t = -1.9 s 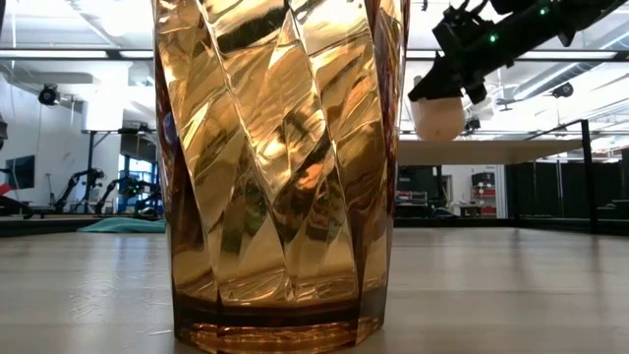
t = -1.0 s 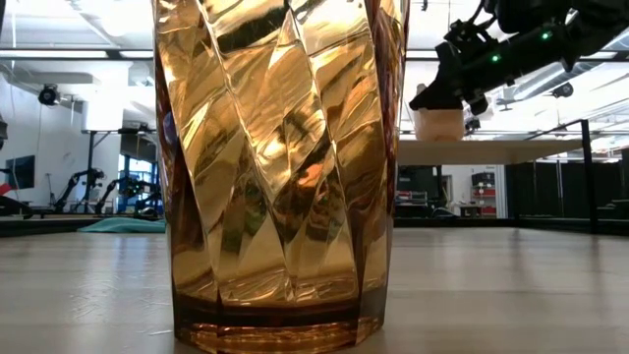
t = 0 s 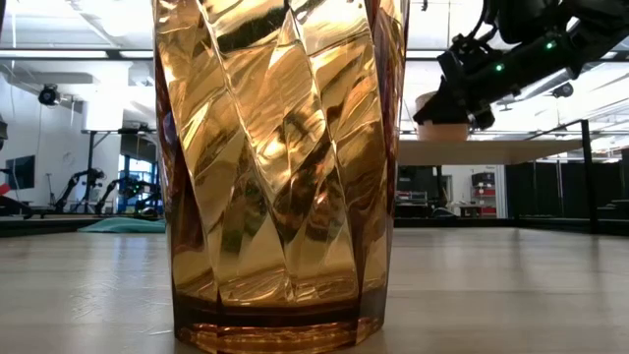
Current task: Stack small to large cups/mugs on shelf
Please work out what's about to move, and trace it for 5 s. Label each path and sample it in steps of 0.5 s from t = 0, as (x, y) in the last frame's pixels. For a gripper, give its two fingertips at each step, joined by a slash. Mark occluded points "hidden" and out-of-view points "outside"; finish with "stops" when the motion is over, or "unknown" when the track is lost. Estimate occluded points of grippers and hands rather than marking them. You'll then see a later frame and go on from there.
robot's left gripper: (315, 10)/outside (315, 10)/outside (315, 10)/outside (315, 11)/(317, 0) (315, 11)/(317, 0) (315, 11)/(317, 0) (314, 12)/(316, 2) (292, 15)/(293, 2) outside outside outside
robot's right gripper: (414, 119)/(417, 121) (415, 122)/(419, 125) (408, 105)/(415, 112) (415, 121)/(423, 127) (417, 119)/(424, 124) (427, 113)/(433, 117) (440, 112)/(446, 117) (475, 42)/(476, 64) outside/(474, 12) outside/(474, 12) outside

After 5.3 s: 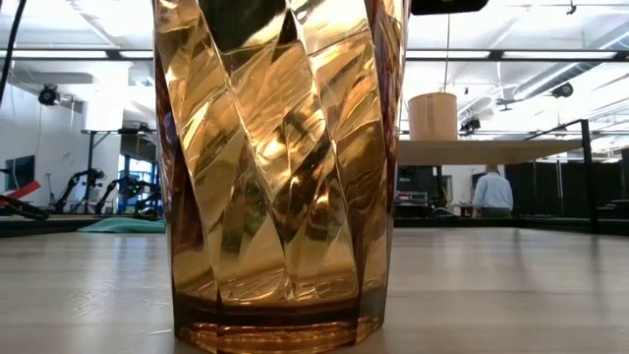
amber faceted tumbler: (280, 162) (280, 162) (280, 162) (276, 163) (264, 164) (281, 160) (378, 118) (444, 24) (449, 9) (489, 28) (502, 29)
robot's left gripper: outside (186, 16)/outside outside outside outside outside outside outside outside outside outside
robot's right gripper: outside outside outside outside/(379, 28) (320, 31)/(345, 65) (343, 66)/(364, 91) (419, 80)/(419, 80) outside outside (520, 12)/(520, 12) (532, 16)/(532, 16)

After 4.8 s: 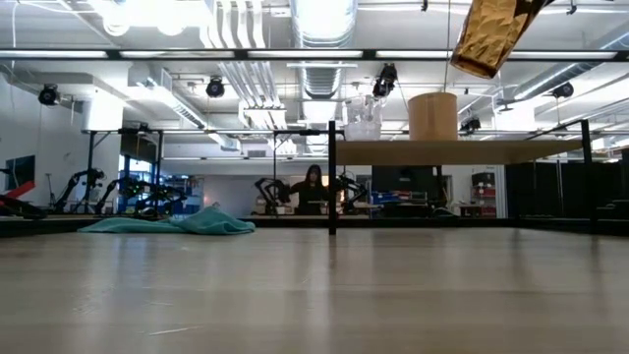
amber faceted tumbler: (493, 30) (515, 26) (513, 35) (509, 58) (506, 50) (506, 43) (505, 54) (497, 70) (494, 80) (496, 91) (498, 107)
robot's right gripper: (524, 16)/(524, 16) (546, 14)/(546, 14) (544, 25)/(544, 25) (541, 42)/(541, 42) (540, 44)/(540, 44) (540, 24)/(540, 24) (538, 38)/(538, 38) (527, 53)/(527, 53) (521, 64)/(521, 64) (524, 73)/(524, 73) (521, 89)/(521, 89)

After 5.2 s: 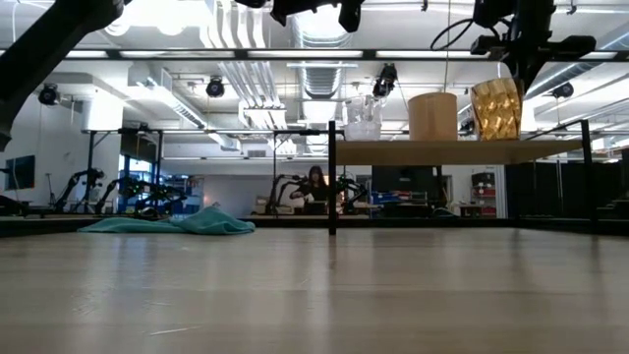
robot's right gripper: (520, 94)/(520, 94) (517, 97)/(521, 97) (511, 90)/(519, 91) (491, 32)/(497, 35) outside outside outside outside outside outside outside

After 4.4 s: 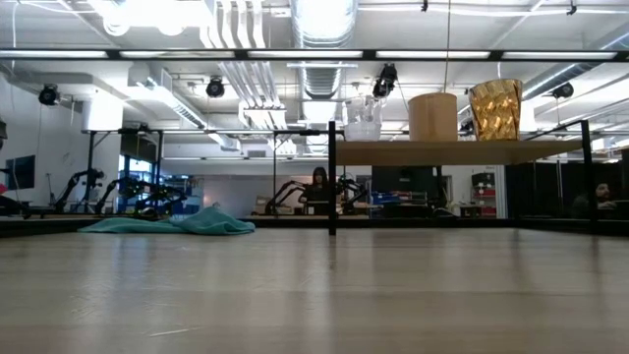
robot's left gripper: outside outside outside outside (149, 0)/outside (129, 34)/(131, 24) (139, 76)/(142, 67) (168, 94)/(168, 85) (173, 102)/(173, 92) (175, 104)/(174, 94) (181, 101)/(179, 89)
robot's right gripper: outside outside outside outside/(612, 4) outside/(571, 8) (550, 8)/(546, 18) (539, 27)/(537, 36) (526, 51)/(524, 59) (519, 74)/(518, 82) (495, 84)/(493, 93) (494, 86)/(490, 95)

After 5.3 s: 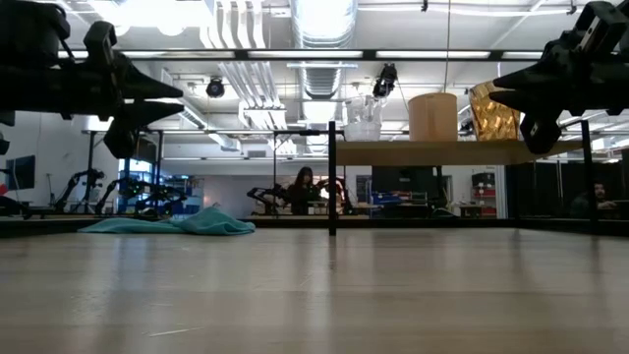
robot's left gripper: (183, 110)/(182, 99) (183, 111)/(182, 100) (179, 92)/(177, 80) (169, 64)/(165, 52) (171, 68)/(167, 56) (173, 72)/(169, 59) stops

